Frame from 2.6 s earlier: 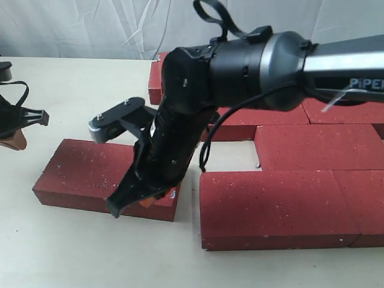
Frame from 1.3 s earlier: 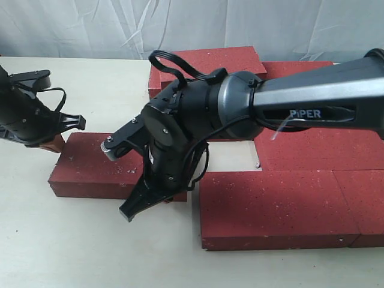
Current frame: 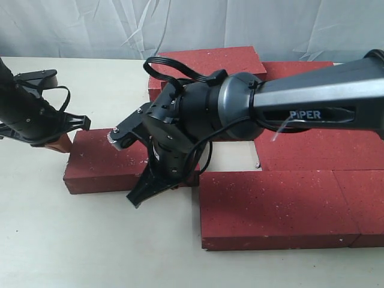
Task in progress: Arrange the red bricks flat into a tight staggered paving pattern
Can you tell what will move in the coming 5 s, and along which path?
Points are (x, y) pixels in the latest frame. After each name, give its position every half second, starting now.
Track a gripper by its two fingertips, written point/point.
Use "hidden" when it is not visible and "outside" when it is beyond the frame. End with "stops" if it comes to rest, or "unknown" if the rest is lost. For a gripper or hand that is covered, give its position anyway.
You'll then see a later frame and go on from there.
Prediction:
robot's left gripper: (69, 150)/(69, 150) (75, 143)/(76, 143) (72, 143)/(72, 143) (64, 144)/(64, 144) (68, 158)/(68, 158) (72, 158)/(72, 158) (78, 156)/(78, 156) (77, 155)/(78, 155) (77, 155)/(78, 155) (75, 156)/(75, 156) (77, 152)/(77, 152)
robot's right gripper: (169, 184)/(169, 184) (165, 188)/(165, 188) (198, 135)/(198, 135) (212, 147)/(212, 147) (208, 155)/(208, 155) (204, 161)/(204, 161) (204, 162)/(204, 162) (202, 162)/(202, 162) (200, 157)/(200, 157) (195, 162)/(195, 162) (195, 148)/(195, 148)

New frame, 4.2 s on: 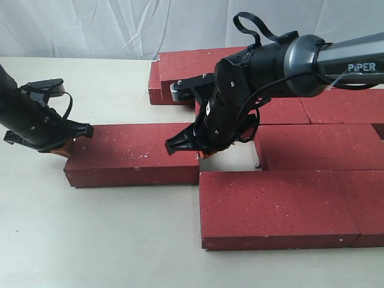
red brick: (133, 154) (129, 155) (131, 149) (132, 146) (132, 146) (134, 144) (141, 144) (150, 146) (149, 146) (145, 144) (143, 143)
robot's left gripper: (77, 155)/(78, 155) (75, 156)/(75, 156) (78, 152)/(78, 152) (81, 148)/(81, 148) (80, 149)/(80, 149) (79, 150)/(79, 150) (83, 151)/(84, 151) (94, 153)/(95, 153) (93, 152)/(93, 152) (83, 158)/(84, 158) (78, 160)/(79, 160)
robot's right gripper: (200, 157)/(200, 157) (194, 162)/(194, 162) (200, 146)/(200, 146) (202, 145)/(202, 145) (196, 149)/(196, 149) (194, 140)/(194, 140) (200, 141)/(200, 141) (211, 141)/(211, 141) (213, 151)/(213, 151) (208, 153)/(208, 153) (226, 124)/(226, 124)

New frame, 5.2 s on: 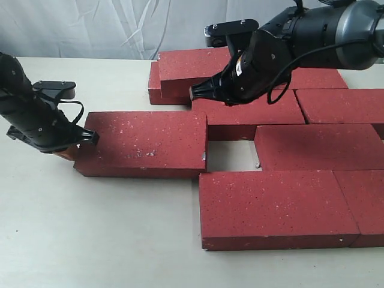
red brick: (143, 143) (131, 153) (122, 162) (125, 162) (127, 162) (129, 162) (131, 161) (134, 160) (138, 159) (142, 159) (138, 157)
robot's left gripper: (76, 158)/(77, 158) (66, 159)/(67, 159) (56, 159)/(56, 159) (59, 160)/(60, 160) (64, 160)/(64, 160) (73, 156)/(73, 156) (76, 154)/(77, 154) (76, 154)/(77, 154) (76, 154)/(77, 154) (65, 161)/(65, 161) (66, 161)/(66, 161)
robot's right gripper: (224, 103)/(224, 103) (198, 123)/(198, 123) (196, 134)/(196, 134) (208, 134)/(208, 134) (218, 146)/(218, 146) (217, 145)/(217, 145) (184, 164)/(184, 164) (180, 194)/(180, 194) (185, 186)/(185, 186) (197, 155)/(197, 155) (176, 186)/(176, 186)

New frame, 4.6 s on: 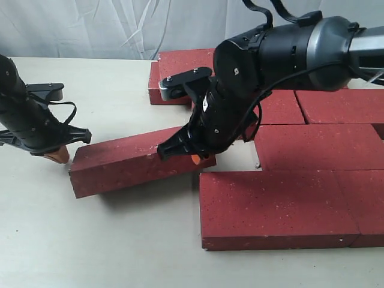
red brick: (143, 159) (136, 156) (148, 155) (173, 156) (187, 155) (200, 155) stops
robot's left gripper: (66, 161)/(66, 161) (67, 161)/(67, 161) (92, 164)/(92, 164) (115, 162)/(115, 162) (129, 163)/(130, 163) (141, 163)/(141, 163) (134, 164)/(134, 164) (109, 135)/(109, 135) (103, 89)/(103, 89) (95, 50)/(95, 50) (145, 60)/(145, 60)
robot's right gripper: (196, 159)/(196, 159) (176, 184)/(176, 184) (198, 140)/(198, 140) (198, 140)/(198, 140) (198, 140)/(198, 140) (199, 140)/(199, 140) (204, 137)/(204, 137) (263, 105)/(263, 105) (295, 67)/(295, 67) (282, 56)/(282, 56) (277, 67)/(277, 67)

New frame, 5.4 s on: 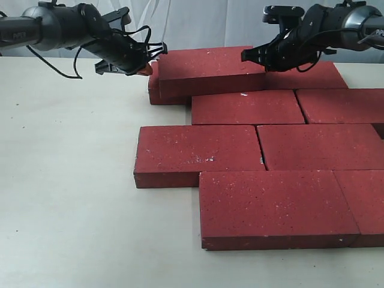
red brick: (211, 71) (201, 70) (156, 66) (117, 67) (101, 84) (84, 102) (83, 110) (85, 115) stops
robot's left gripper: (150, 71)/(151, 71) (149, 69)/(149, 69) (114, 58)/(114, 58) (56, 69)/(56, 69) (23, 95)/(24, 95) (28, 105)/(28, 105) (24, 118)/(24, 118) (27, 119)/(27, 119) (10, 100)/(10, 99) (5, 114)/(6, 114) (6, 118)/(6, 118)
robot's right gripper: (265, 67)/(265, 67) (255, 73)/(255, 73) (223, 58)/(223, 58) (170, 73)/(170, 73) (137, 86)/(137, 86) (138, 115)/(138, 115) (142, 109)/(142, 109) (154, 112)/(154, 112) (161, 79)/(161, 79) (225, 103)/(225, 103) (269, 102)/(269, 102)

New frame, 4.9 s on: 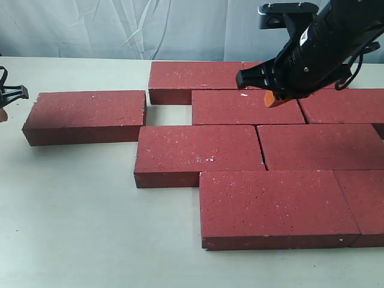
red brick: (86, 117) (86, 117) (92, 115) (107, 115) (125, 115) (135, 115) (136, 115) (137, 115) (138, 115) stops
robot's left gripper: (3, 118)/(3, 117) (28, 122)/(28, 122) (39, 113)/(39, 113) (55, 112)/(55, 112) (72, 115)/(72, 115) (83, 115)/(84, 115) (83, 115)/(83, 115) (85, 115)/(86, 115) (85, 115)/(85, 115) (87, 115)/(88, 115) (89, 114)/(89, 114)

